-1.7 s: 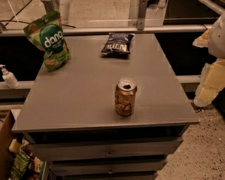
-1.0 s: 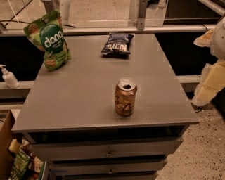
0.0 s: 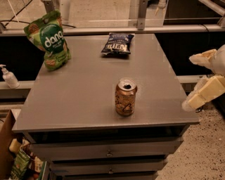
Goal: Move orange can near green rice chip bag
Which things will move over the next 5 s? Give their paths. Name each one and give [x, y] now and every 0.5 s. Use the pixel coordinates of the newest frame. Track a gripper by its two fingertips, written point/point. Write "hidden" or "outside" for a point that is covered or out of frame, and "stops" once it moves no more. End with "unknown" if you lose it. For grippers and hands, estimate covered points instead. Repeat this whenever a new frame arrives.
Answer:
orange can: [126, 97] [126, 97] [126, 97] [126, 97] [126, 97] [126, 97] [125, 96] [124, 92] [122, 85] [119, 76] [112, 64]
robot gripper: [190, 59]/[184, 107] [179, 67]/[175, 115] [171, 72]/[168, 120] [166, 73]/[163, 123] [157, 75]/[152, 122] [147, 76]/[138, 121] [138, 81]/[129, 113] [129, 85]/[121, 102] [127, 80]/[119, 94] [124, 73]/[115, 84] [117, 63]/[108, 71]

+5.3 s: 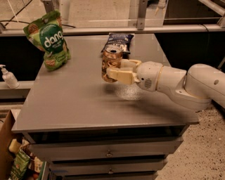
orange can: [112, 64] [104, 63] [97, 61] [90, 58] [82, 55] [79, 55] [75, 55] [74, 56] [74, 56] [72, 57] [72, 57]
robot gripper: [116, 63]/[107, 71] [109, 61]/[100, 70] [101, 58]/[93, 68] [93, 55]/[85, 65] [85, 52]/[77, 62] [82, 52]/[74, 61] [79, 51]/[70, 61] [79, 52]/[70, 62] [78, 53]/[70, 63] [81, 53]/[66, 68] [89, 51]/[64, 73]

